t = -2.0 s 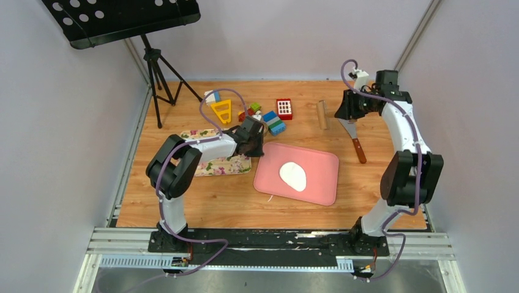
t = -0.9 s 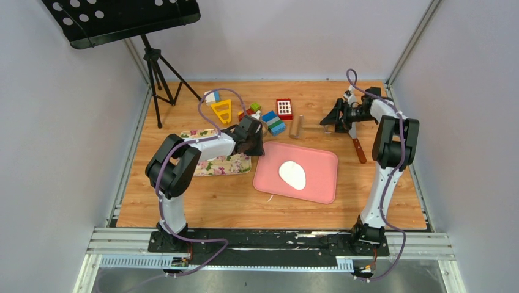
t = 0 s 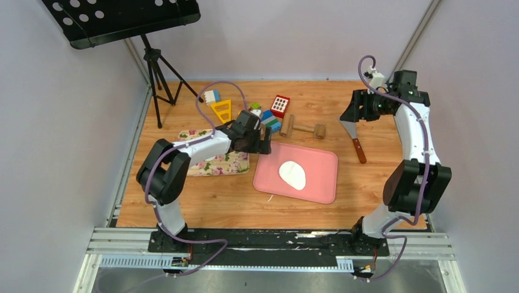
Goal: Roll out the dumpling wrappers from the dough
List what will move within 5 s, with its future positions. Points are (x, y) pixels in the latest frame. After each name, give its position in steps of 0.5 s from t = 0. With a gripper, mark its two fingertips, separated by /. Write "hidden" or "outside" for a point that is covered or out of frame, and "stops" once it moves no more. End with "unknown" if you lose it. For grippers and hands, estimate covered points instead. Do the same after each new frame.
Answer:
metal ring cutter: (257, 131) (257, 131) (256, 131) (256, 132) (258, 129) (261, 125) (272, 139) (291, 168) (296, 174) stops
robot's left gripper: (250, 149)/(270, 150) (250, 104)/(267, 110) (242, 125)/(250, 129) (245, 121)/(252, 124) (248, 126)/(250, 127) (252, 125)/(252, 125) (277, 137)/(277, 137) (291, 163)/(291, 163) (294, 166)/(294, 166) stops
robot's right gripper: (341, 118)/(353, 117) (339, 131)/(350, 127) stops

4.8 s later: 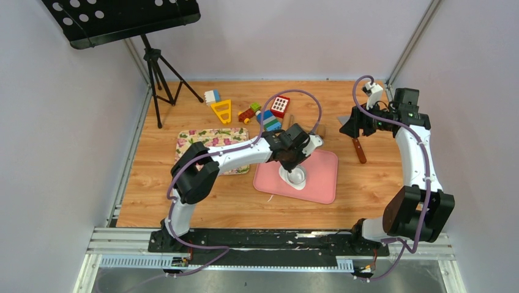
robot's left gripper: (294, 168)/(294, 168) (294, 169)/(294, 169) (294, 170)/(294, 170) (294, 170)/(294, 170) (293, 169)/(293, 169) (294, 168)/(294, 169) (293, 167)/(295, 170) (292, 163)/(297, 169) (287, 147)/(293, 155) (286, 158)/(286, 158) (292, 167)/(292, 167)
robot's right gripper: (341, 130)/(351, 125) (341, 130)/(351, 125) (341, 130)/(351, 125) (341, 130)/(351, 125) (341, 130)/(351, 125) (340, 130)/(350, 125) (340, 130)/(350, 125) (340, 130)/(350, 125) (330, 135)/(338, 129) (317, 148)/(317, 147) (302, 163)/(302, 163)

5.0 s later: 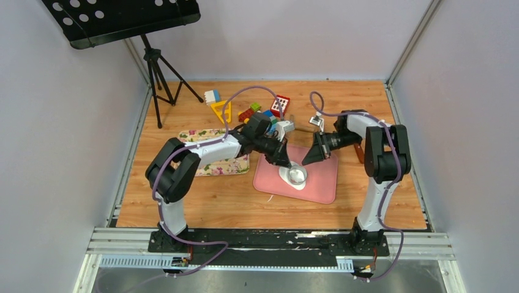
robot's left gripper: (292, 167)/(292, 167) (294, 172)/(294, 172) (293, 175)/(293, 175) (293, 174)/(293, 174) (293, 174)/(293, 174) (294, 175)/(294, 175) (295, 175)/(295, 175) (295, 175)/(295, 175) (295, 174)/(295, 174) (296, 168)/(297, 168) (255, 125)/(269, 136)
robot's right gripper: (303, 163)/(303, 163) (301, 168)/(301, 168) (301, 170)/(301, 170) (301, 170)/(301, 170) (300, 172)/(300, 172) (300, 172)/(300, 172) (300, 173)/(300, 173) (300, 172)/(300, 172) (300, 172)/(300, 172) (299, 170)/(299, 169) (312, 164)/(317, 144)

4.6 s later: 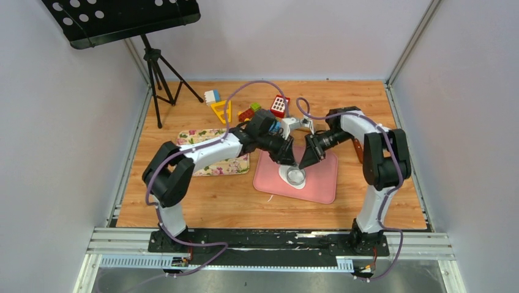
robot's left gripper: (294, 162)/(296, 164) (252, 127)/(266, 137) (246, 142)/(261, 150) (251, 143)/(263, 149) (253, 140)/(267, 147) (260, 143)/(272, 150) (257, 144)/(266, 149) (262, 149)/(262, 149) stops
robot's right gripper: (300, 168)/(300, 167) (310, 166)/(313, 144) (296, 176)/(296, 153) (298, 184)/(294, 162) (297, 185)/(294, 162) (297, 183)/(294, 161) (297, 186)/(293, 164) (296, 186)/(296, 165) (294, 187)/(295, 167) (289, 185)/(292, 166) (288, 188)/(291, 170)

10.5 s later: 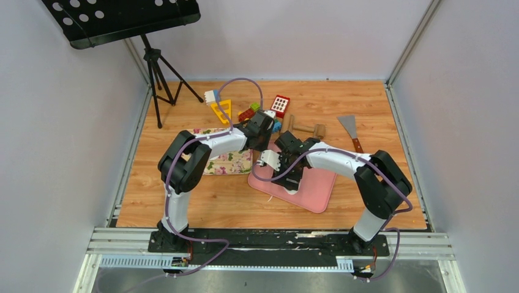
robot's right gripper: (290, 188)/(293, 173) (289, 190)/(292, 170) (292, 187)/(293, 165) (299, 183)/(290, 160) (297, 189)/(289, 167) (295, 188)/(289, 169) (292, 188)/(290, 172) stops

